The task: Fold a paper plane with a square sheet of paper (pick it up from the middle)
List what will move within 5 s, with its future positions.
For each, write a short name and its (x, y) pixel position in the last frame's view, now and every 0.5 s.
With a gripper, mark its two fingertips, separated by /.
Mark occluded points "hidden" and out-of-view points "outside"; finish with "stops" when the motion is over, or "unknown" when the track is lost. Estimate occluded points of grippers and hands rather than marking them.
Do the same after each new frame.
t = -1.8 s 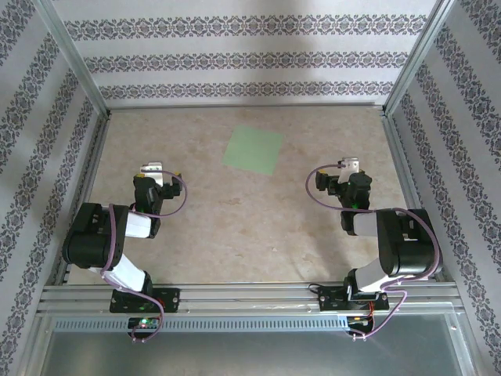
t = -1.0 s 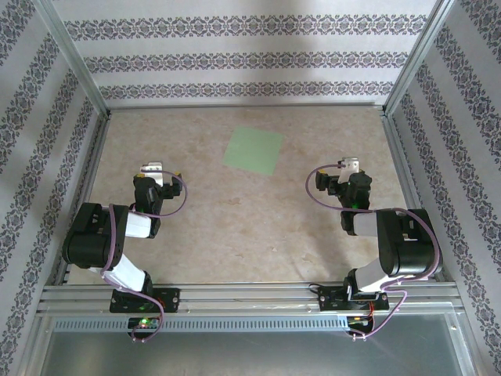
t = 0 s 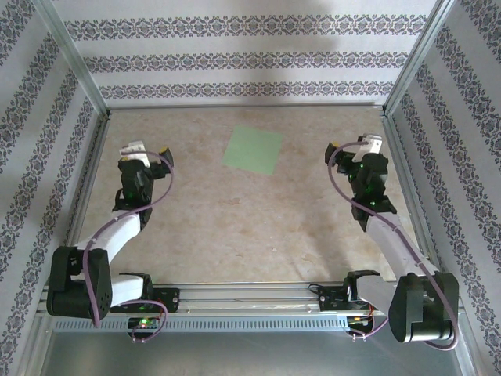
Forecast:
green square paper sheet: (254, 150) (254, 150) (251, 153) (239, 171) (227, 189) (222, 197) (222, 197) (222, 197) (222, 197) (222, 198) (223, 201)
robot's left gripper: (135, 156)/(163, 150) (162, 166)/(183, 156) (168, 171)/(189, 160) (170, 172)/(190, 162) (170, 172)/(191, 162) (178, 182)/(201, 171) (206, 194)/(231, 191) (212, 196)/(234, 195) (213, 199)/(233, 198) (213, 199)/(231, 198) (220, 200)/(226, 199)
robot's right gripper: (335, 144)/(362, 150) (285, 149)/(304, 157) (253, 142)/(268, 149) (248, 159)/(264, 164) (226, 194)/(244, 194) (231, 177)/(252, 181) (273, 174)/(297, 181) stops

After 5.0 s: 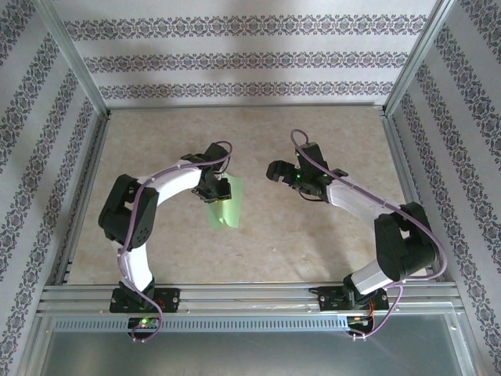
green square paper sheet: (223, 201) (244, 191) (243, 194) (240, 195) stops
robot's left gripper: (221, 200)/(227, 199) (244, 185)/(248, 183) (234, 197)/(239, 194) (229, 199)/(238, 195) (224, 200)/(233, 196) (223, 200)/(231, 197) (223, 201)/(233, 197) stops
robot's right gripper: (272, 172)/(294, 181) (278, 168)/(299, 177) (277, 168)/(297, 178) (275, 171)/(295, 181) (272, 173)/(291, 184) (268, 177)/(287, 187) (258, 185)/(276, 193) (251, 187)/(268, 195) (245, 189)/(257, 194) (244, 189)/(252, 193) (241, 192)/(247, 194)

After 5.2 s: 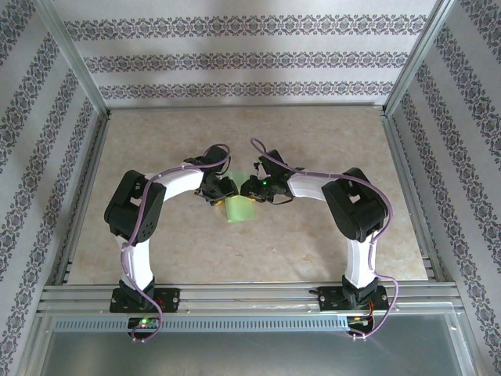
robot's left gripper: (222, 204)/(233, 200) (222, 204)/(233, 200) (221, 186)/(232, 182) (237, 199)/(240, 197) (231, 203)/(235, 202) (224, 205)/(228, 203) (232, 203)/(236, 201) (222, 212)/(225, 210) (236, 210)/(240, 208) (230, 219)/(233, 218) (232, 194)/(236, 192)

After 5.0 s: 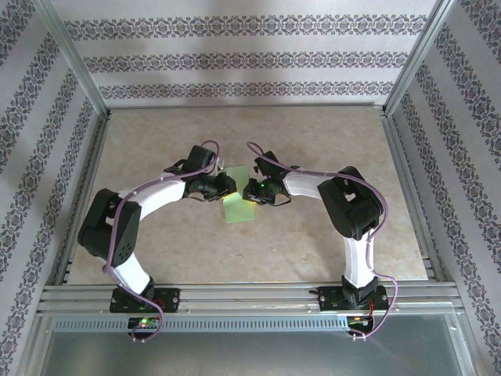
green square paper sheet: (237, 194) (237, 194) (237, 194) (237, 194) (237, 195) (237, 196) (237, 196) (240, 198) (249, 203) stops
robot's left gripper: (233, 193)/(236, 192) (231, 196)/(234, 194) (221, 191)/(224, 189) (234, 184)/(237, 182) (223, 182)/(226, 180) (222, 175)/(225, 173) (229, 177)/(232, 176) (215, 172)/(218, 170) (233, 177)/(236, 176) (234, 191)/(236, 190) (233, 191)/(235, 191)
robot's right gripper: (247, 200)/(250, 201) (247, 200)/(250, 202) (248, 200)/(251, 201) (248, 200)/(251, 201) (248, 200)/(251, 202) (248, 200)/(251, 202) (248, 201)/(251, 202) (248, 201)/(252, 202) (258, 204)/(262, 204) (257, 204)/(262, 204) (240, 206)/(242, 207)

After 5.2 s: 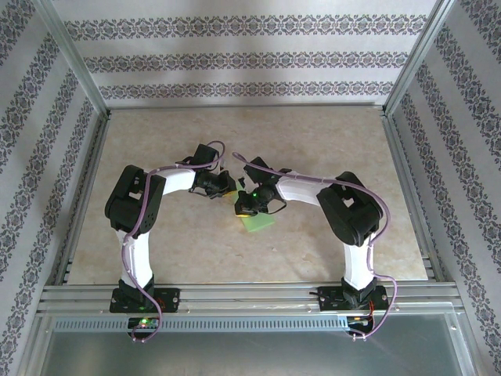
robot's left gripper: (233, 191)/(235, 191) (233, 191)/(235, 191) (233, 191)/(235, 191) (235, 187)/(238, 185) (237, 201)/(239, 200) (234, 198)/(236, 197) (215, 177)/(218, 176) (217, 181)/(224, 178) (221, 191)/(230, 186) (232, 195)/(240, 190) (242, 194)/(247, 191)
robot's right gripper: (237, 214)/(238, 214) (238, 216)/(238, 216) (250, 234)/(250, 234) (239, 216)/(239, 216) (242, 221)/(242, 221) (242, 222)/(242, 222) (241, 220)/(242, 221) (246, 196)/(251, 197) (250, 189)/(255, 190) (255, 188)/(260, 191) (266, 194)/(277, 201)

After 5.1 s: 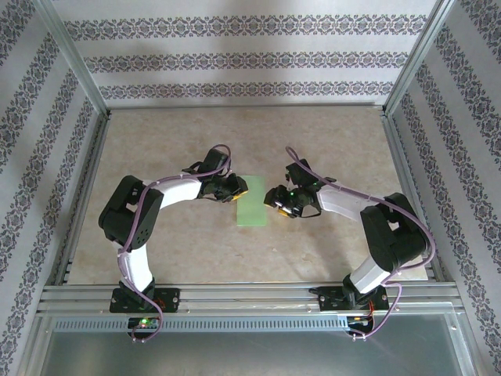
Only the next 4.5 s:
robot's right gripper: (267, 203)/(278, 210) (261, 214)/(270, 219) (258, 221)/(268, 225) (258, 221)/(266, 225) (257, 219)/(265, 223) (255, 211)/(262, 214) (257, 214)/(261, 217) (262, 218)/(262, 218) (269, 221)/(269, 221) (270, 222)/(270, 222)

